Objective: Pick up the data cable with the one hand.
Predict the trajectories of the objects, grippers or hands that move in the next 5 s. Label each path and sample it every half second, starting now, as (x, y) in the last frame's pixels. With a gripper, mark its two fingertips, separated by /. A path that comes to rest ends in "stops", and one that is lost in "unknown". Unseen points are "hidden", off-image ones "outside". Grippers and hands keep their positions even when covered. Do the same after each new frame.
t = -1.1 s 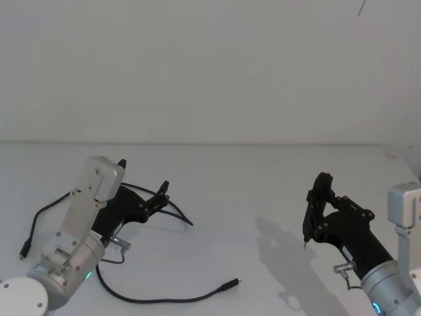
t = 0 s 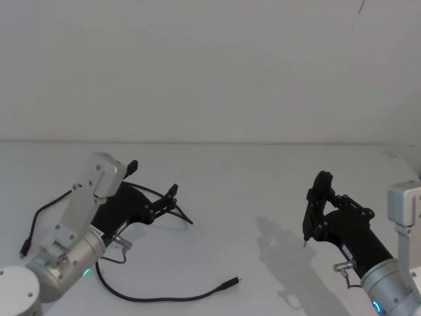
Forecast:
black data cable: (126, 237) (126, 237) (126, 237) (126, 237) (126, 237) (126, 237) (126, 237) (127, 237) (127, 236) (126, 232) (126, 226)
left gripper: (135, 163)/(175, 186) (151, 179)/(185, 207) (164, 199)/(191, 232) (168, 228)/(185, 263) (167, 252)/(177, 290) (166, 258)/(175, 297) (165, 265)/(174, 303) (167, 271)/(175, 305) (173, 281)/(177, 300) (174, 284)/(175, 295) (176, 278)/(176, 285)

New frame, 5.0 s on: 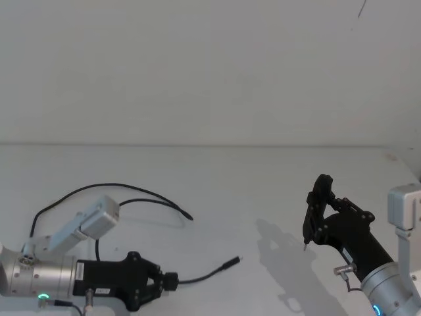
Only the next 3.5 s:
black data cable: (126, 226) (132, 205) (132, 197) (134, 196) (137, 203) stops
black voltage tester pen: (316, 207) (316, 207) (316, 207) (316, 207) (314, 200) (305, 180) (300, 172) (297, 168)
left gripper: (176, 278)/(176, 285) (186, 235)/(187, 242) (185, 221)/(186, 228) (185, 223)/(186, 229) (191, 234)/(191, 240) stops
right gripper: (311, 195)/(328, 192) (311, 192)/(328, 189) (311, 192)/(328, 189) (311, 192)/(328, 189) (310, 187)/(327, 184) (302, 167)/(318, 163) (299, 158)/(314, 155) (295, 153)/(311, 151)

